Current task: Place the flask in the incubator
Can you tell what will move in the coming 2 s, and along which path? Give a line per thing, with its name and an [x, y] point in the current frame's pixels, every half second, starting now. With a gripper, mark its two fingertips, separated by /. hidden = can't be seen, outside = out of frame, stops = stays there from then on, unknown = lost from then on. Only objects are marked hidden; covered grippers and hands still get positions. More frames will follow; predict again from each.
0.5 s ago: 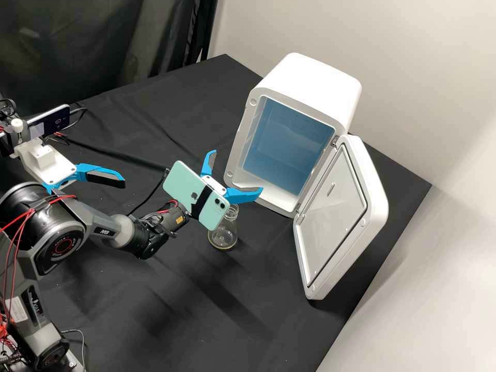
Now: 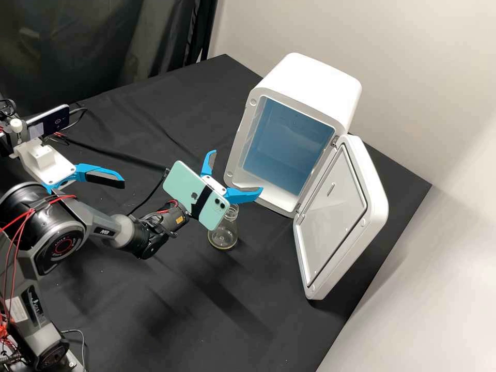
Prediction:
left gripper: [124, 184]/[84, 215] [133, 191]/[95, 222] [137, 195]/[101, 228] [146, 191]/[115, 227] [150, 188]/[122, 226]

